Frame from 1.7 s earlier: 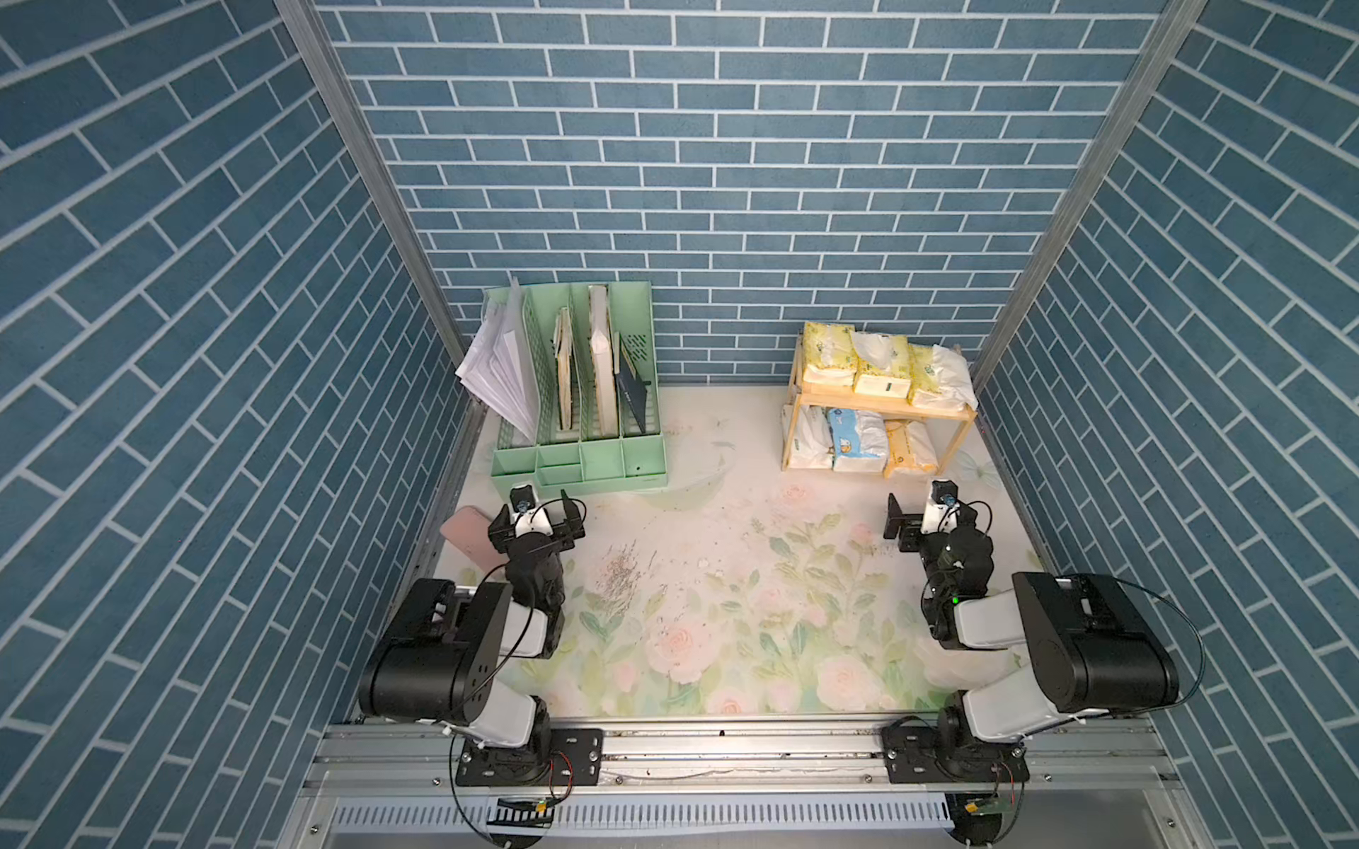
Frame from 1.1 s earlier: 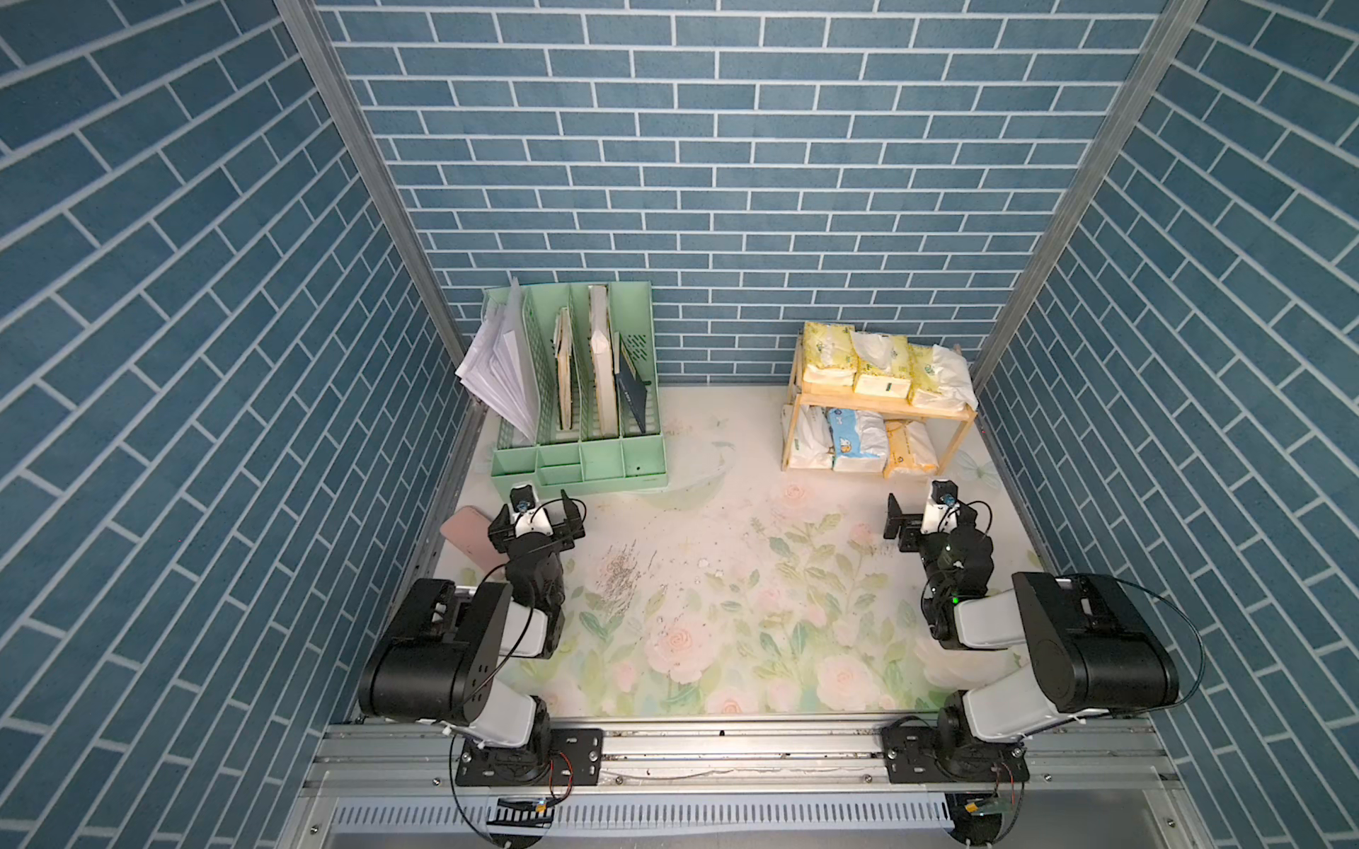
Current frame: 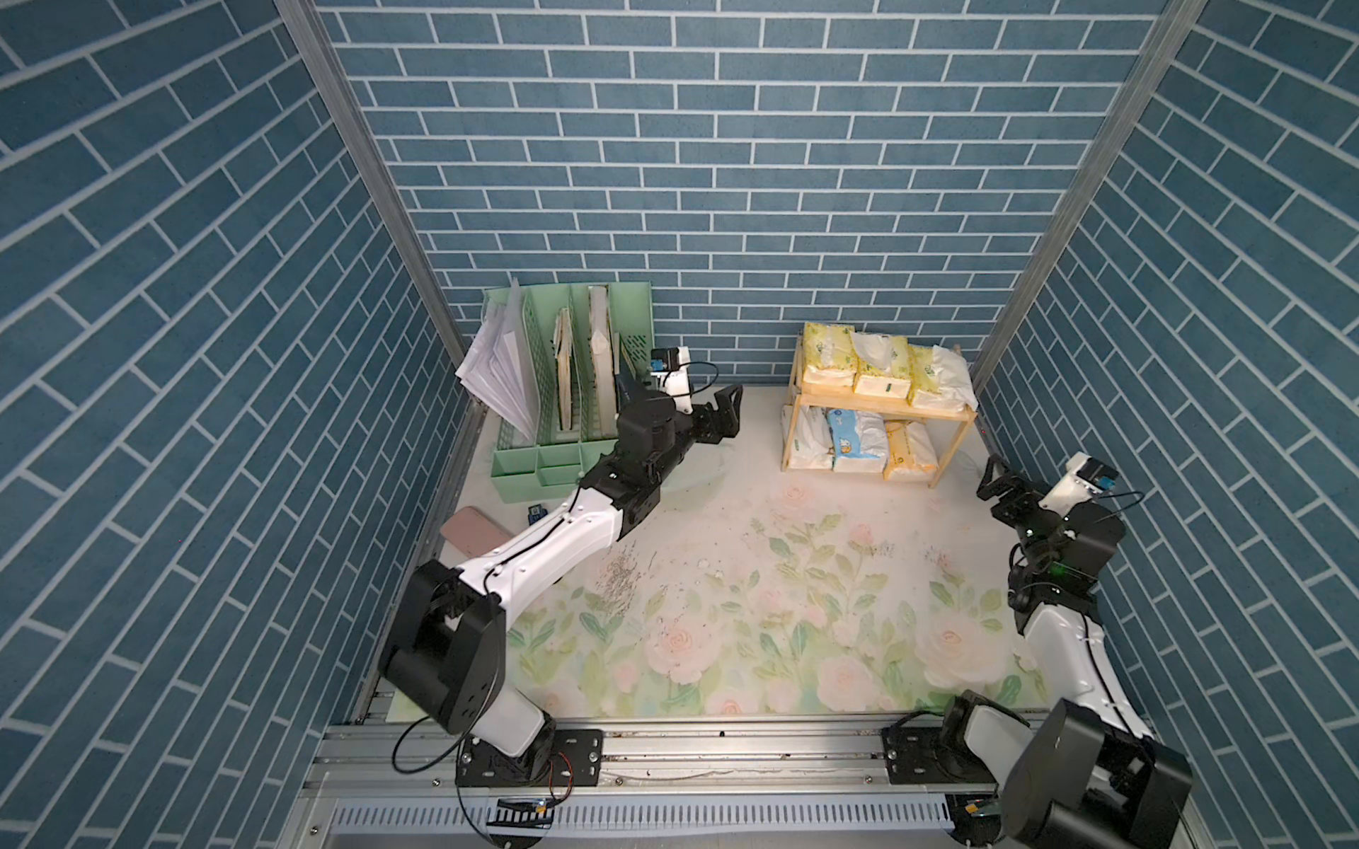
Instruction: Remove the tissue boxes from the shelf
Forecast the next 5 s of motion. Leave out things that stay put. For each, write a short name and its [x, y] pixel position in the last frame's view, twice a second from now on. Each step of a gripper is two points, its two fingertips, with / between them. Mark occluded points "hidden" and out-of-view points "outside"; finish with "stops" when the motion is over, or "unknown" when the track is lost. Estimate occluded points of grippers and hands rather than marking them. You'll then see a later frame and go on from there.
wooden two-tier shelf: [877, 408] [877, 408] [877, 408] [877, 408] [875, 408] [845, 409] [799, 420] [766, 429] stops
yellow tissue pack: [828, 354] [828, 354] [828, 354] [828, 354] [826, 355] [793, 359] [743, 371] [710, 380] stops
yellow tissue pack: [881, 363] [881, 363] [881, 363] [881, 363] [879, 363] [847, 367] [797, 377] [764, 387] stops
yellow tissue pack: [941, 378] [941, 378] [941, 378] [941, 378] [937, 378] [903, 376] [854, 386] [823, 397] stops
white tissue pack: [809, 435] [809, 435] [809, 435] [809, 435] [808, 435] [784, 442] [739, 456] [705, 465] stops
blue tissue pack: [858, 437] [858, 437] [858, 437] [858, 437] [856, 437] [829, 442] [785, 455] [755, 465] stops
orange tissue pack: [911, 446] [911, 446] [911, 446] [911, 446] [909, 446] [882, 445] [838, 455] [808, 466] stops
robot's left gripper: [693, 385]/[739, 386] [776, 384]/[805, 379] [794, 396]/[815, 390] [799, 390]/[812, 386] [798, 390]/[810, 387] [770, 399]/[782, 396] [718, 412]/[732, 408] [670, 425]/[691, 418] [638, 411]/[674, 402] [658, 373]/[682, 365] [668, 372]/[684, 367]
robot's right gripper: [992, 455]/[1035, 481] [1003, 410]/[1030, 432] [996, 386]/[1012, 403] [974, 385]/[986, 402] [956, 381]/[964, 395] [921, 379]/[930, 392] [866, 396]/[878, 406] [824, 415]/[840, 420] [865, 419]/[895, 423] [880, 450]/[920, 452] [879, 459]/[919, 463]

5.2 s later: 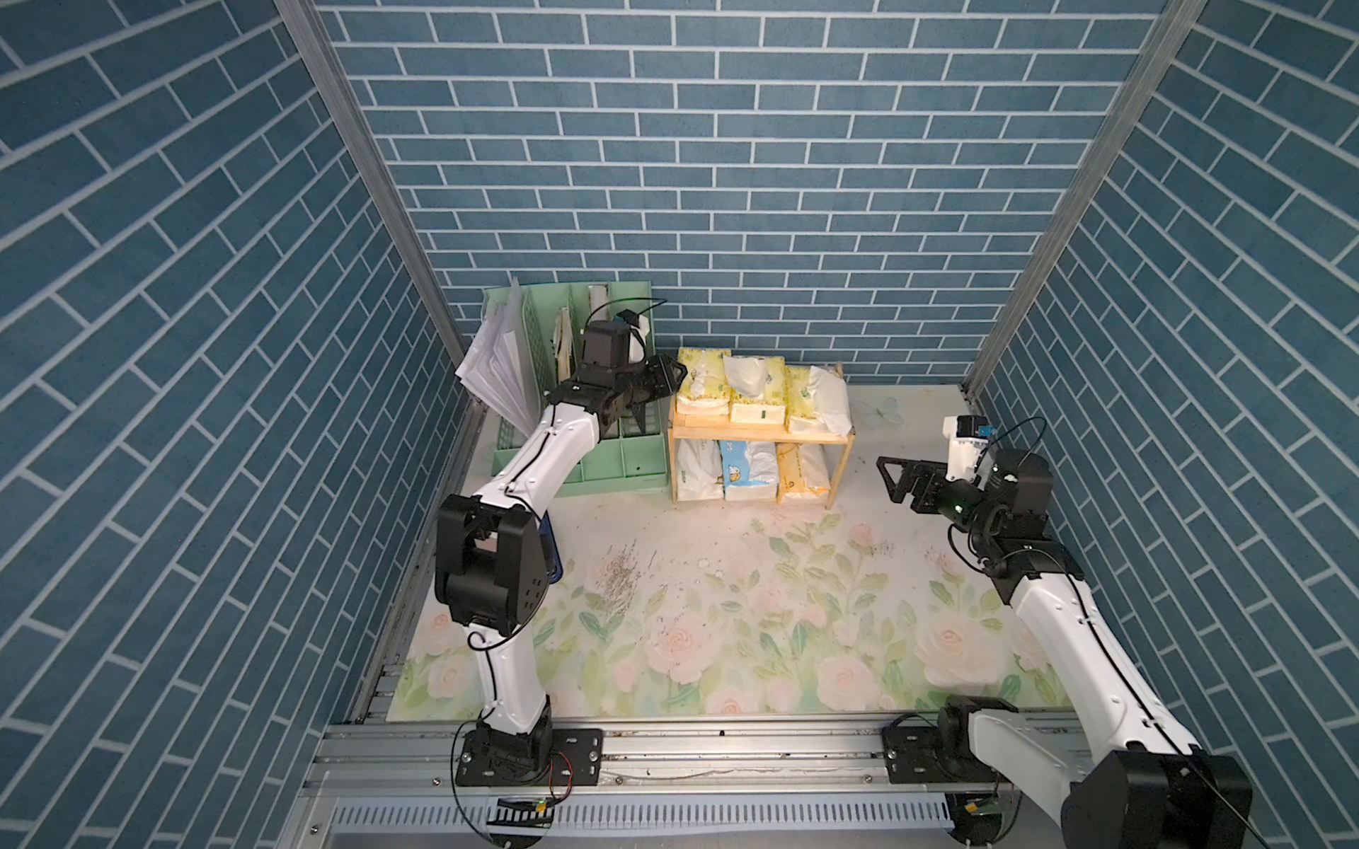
yellow tissue pack: [703, 382] [703, 382] [704, 381] [699, 372] [679, 386] [653, 473] [650, 528] [652, 539] [648, 548] stops
robot's left gripper: [670, 374]/[685, 369] [676, 372]/[686, 368] [683, 373]/[685, 372] [682, 363]/[684, 362] [658, 365]/[661, 364] [631, 462]/[634, 462] [631, 515]/[633, 515] [635, 527]/[637, 526] [630, 542]/[633, 541] [610, 538]/[631, 534] [597, 472]/[641, 461]

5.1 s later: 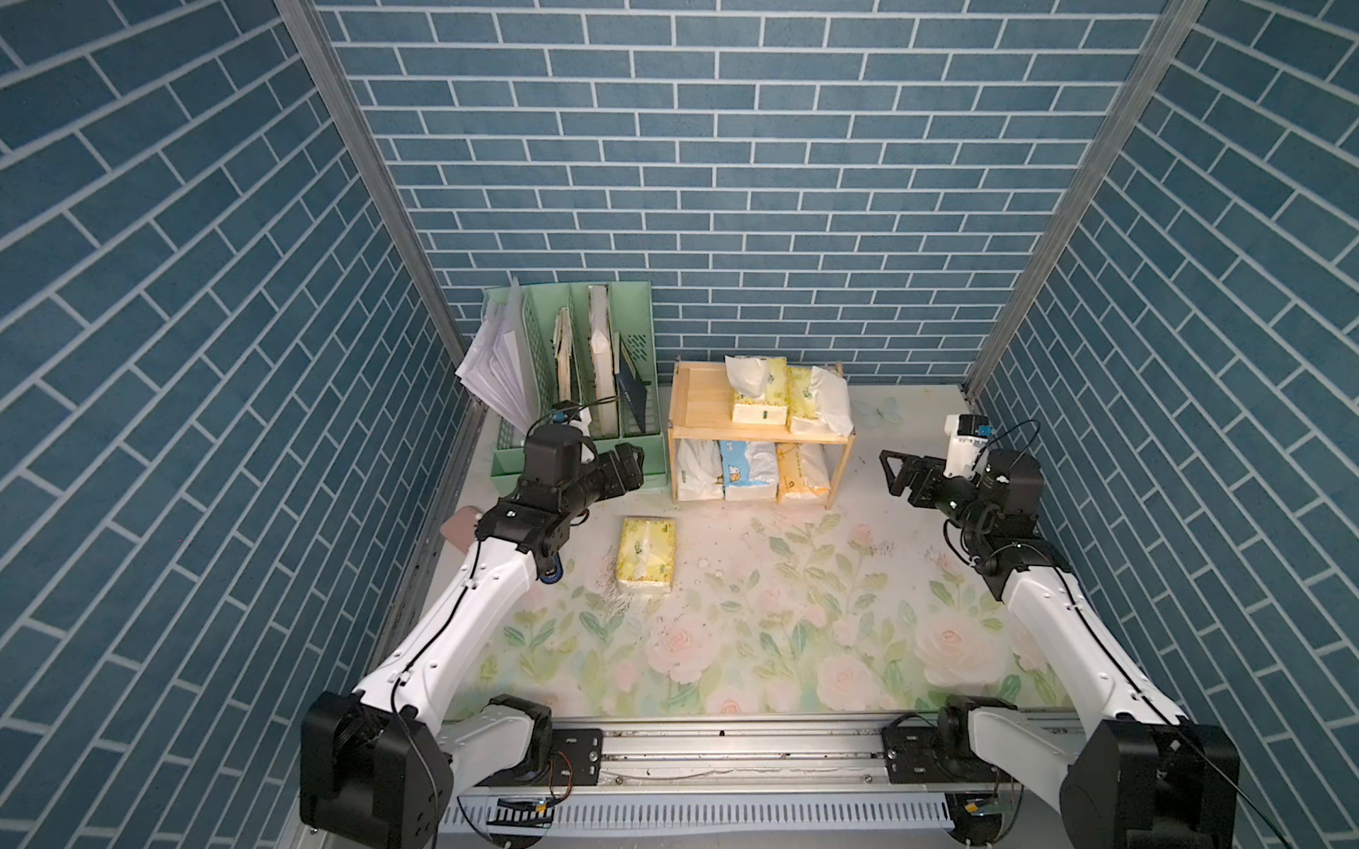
yellow tissue pack: [758, 391] [758, 391] [758, 391] [758, 391] [760, 391] [764, 388] [763, 386] [742, 388] [718, 410] [712, 484] [717, 521]
robot's left gripper: [600, 464]/[643, 452] [659, 405]/[688, 391] [702, 401]/[718, 391] [720, 406]/[736, 396] [731, 396]/[746, 387] [738, 397]/[746, 391] [741, 394]/[742, 394] [727, 385]/[728, 385] [700, 413]/[702, 413] [691, 490]/[692, 490] [704, 524]/[705, 523]

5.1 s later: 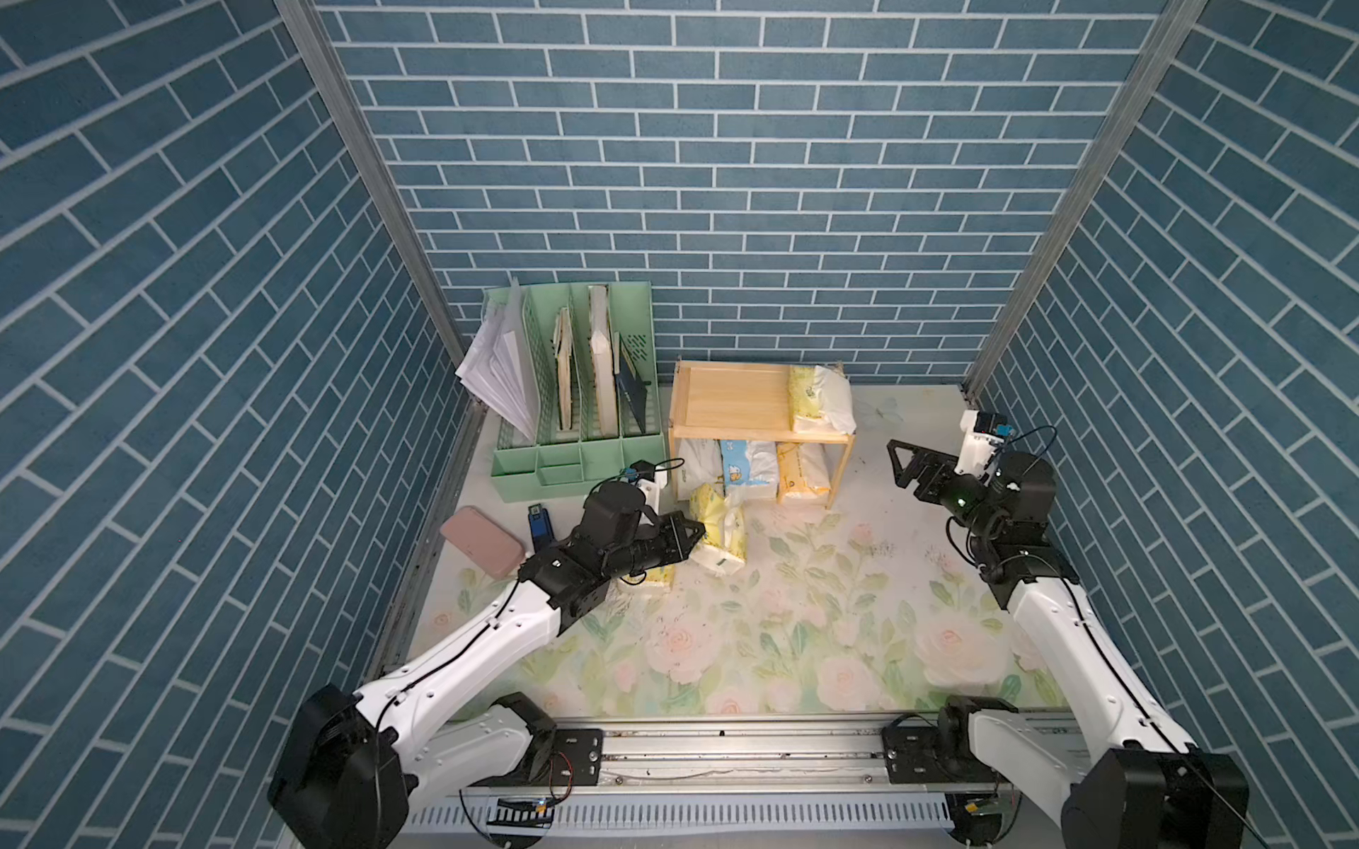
yellow tissue pack: [718, 529] [718, 539] [720, 546] stops
robot's left gripper: [703, 529]/[705, 529] [708, 540]/[709, 540] [706, 552]/[707, 551] [698, 559]/[703, 557] [677, 550]/[695, 547] [647, 508]/[685, 500] [636, 482]/[688, 470] [689, 427]/[735, 416] [761, 404]/[792, 394] [788, 393]/[809, 386] [794, 402]/[809, 397]
robot's right gripper: [890, 443]/[928, 453] [890, 443]/[929, 453] [890, 447]/[929, 458] [891, 447]/[929, 458] [899, 438]/[941, 449] [873, 419]/[923, 426] [812, 382]/[865, 375] [804, 392]/[858, 379] [838, 412]/[901, 399] [864, 428]/[931, 416] [868, 431]/[936, 420]

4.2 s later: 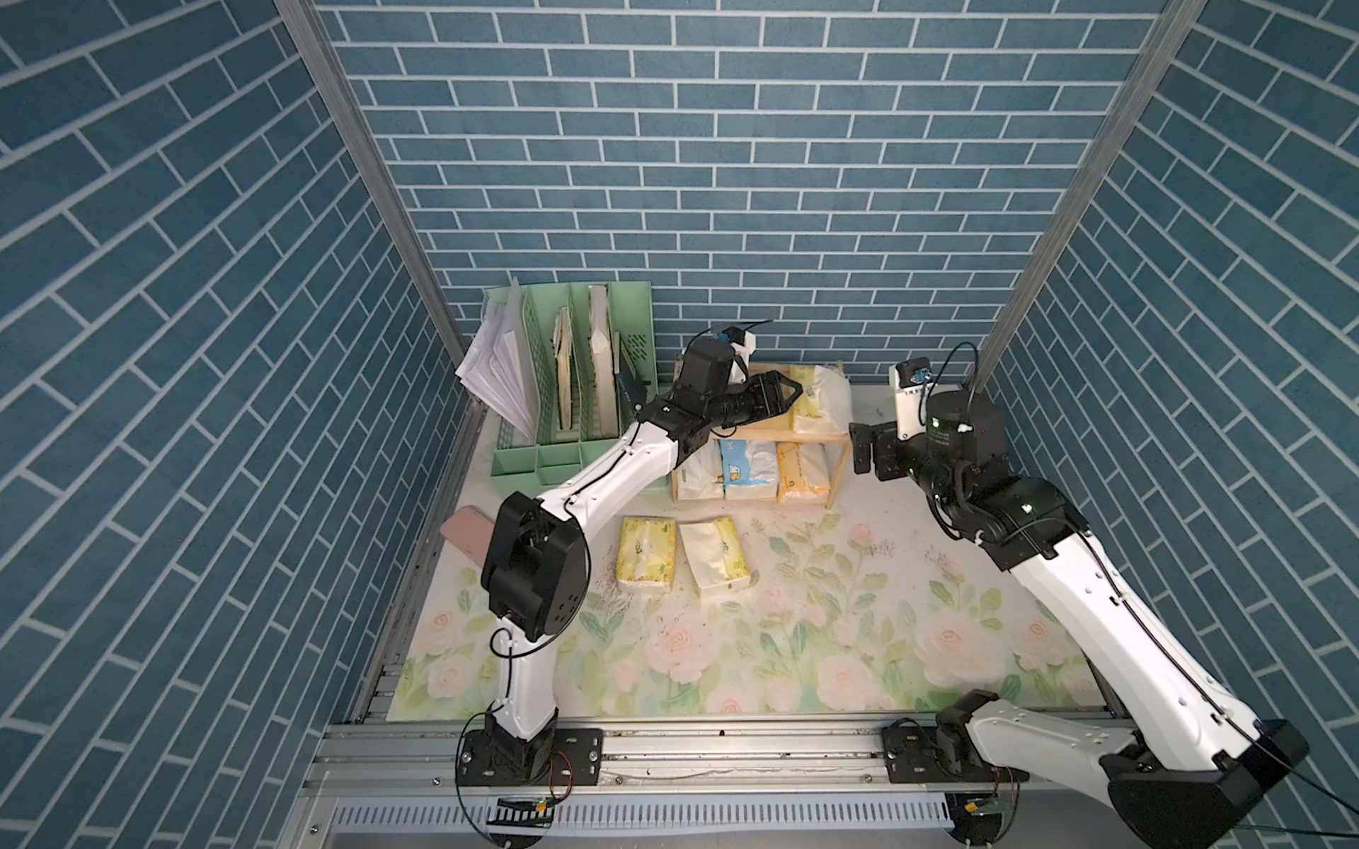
yellow tissue pack: [822, 399] [821, 400] [820, 402] [820, 403] [806, 430] [800, 480] [803, 546] [803, 557] stops
robot's left gripper: [774, 397]/[801, 388] [793, 400]/[812, 394] [796, 401]/[804, 398] [795, 404]/[797, 403] [789, 410]/[791, 410] [781, 469]/[783, 469] [786, 530]/[788, 530] [786, 549]/[788, 548] [784, 549]/[787, 548] [769, 550]/[785, 548] [730, 497]/[761, 491]
robot's right gripper: [852, 426]/[918, 413] [866, 430]/[934, 419] [868, 431]/[935, 420] [896, 430]/[964, 427] [916, 446]/[976, 456] [902, 447]/[954, 457] [905, 444]/[956, 454] [905, 445]/[956, 455] [902, 448]/[953, 459] [899, 450]/[950, 460] [869, 473]/[912, 480]

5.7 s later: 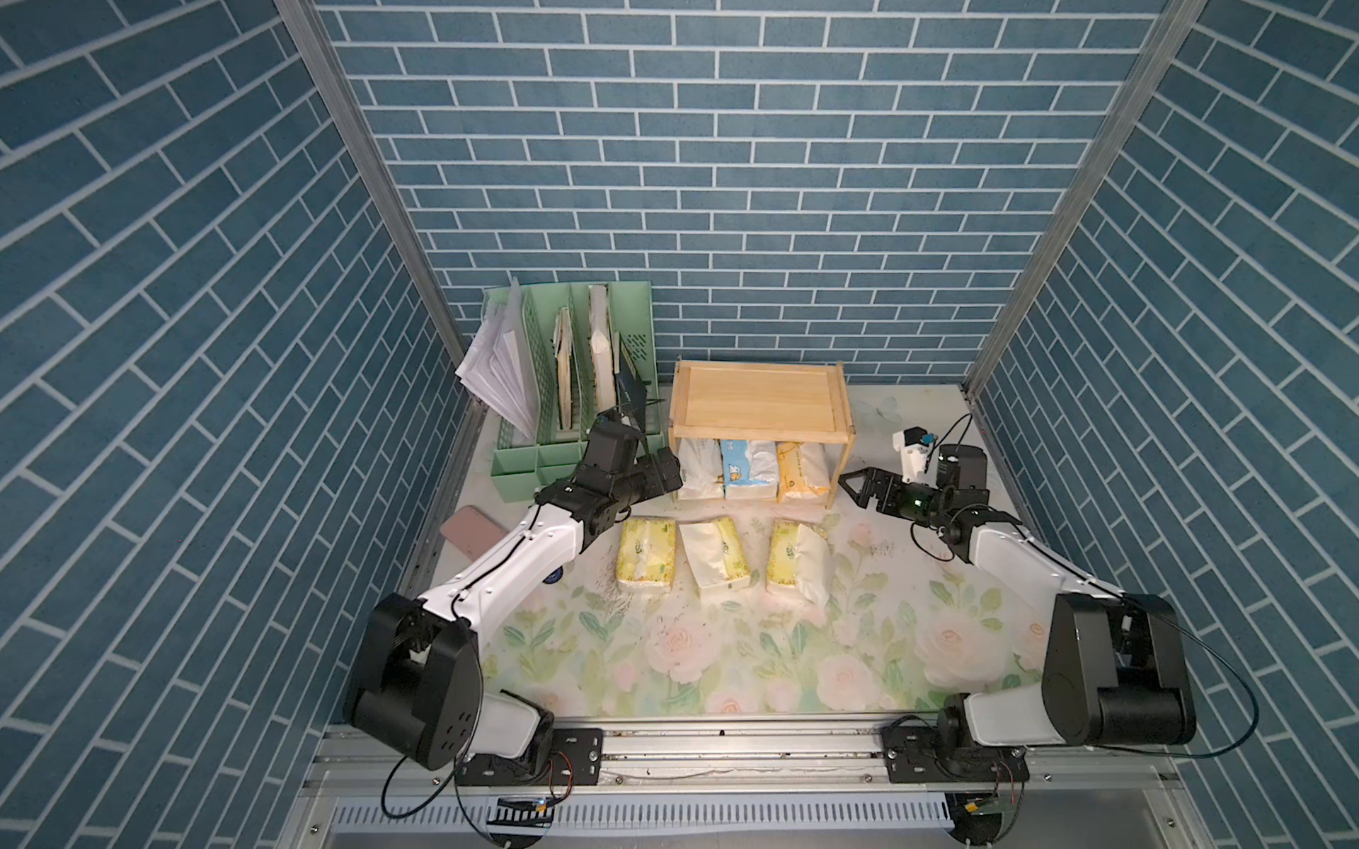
robot's left gripper: [630, 479]/[677, 463] [630, 466]/[675, 450] [641, 448]/[683, 432] [656, 477]/[692, 455] [714, 499]/[736, 464] [724, 484]/[737, 449] [733, 490]/[743, 457] [735, 479]/[742, 452] [737, 476]/[740, 467] [738, 470]/[739, 466] [729, 460]/[731, 458]
robot's right gripper: [839, 479]/[873, 488] [841, 452]/[872, 463] [841, 444]/[871, 455] [855, 469]/[889, 478] [881, 452]/[920, 464] [887, 455]/[927, 467] stops

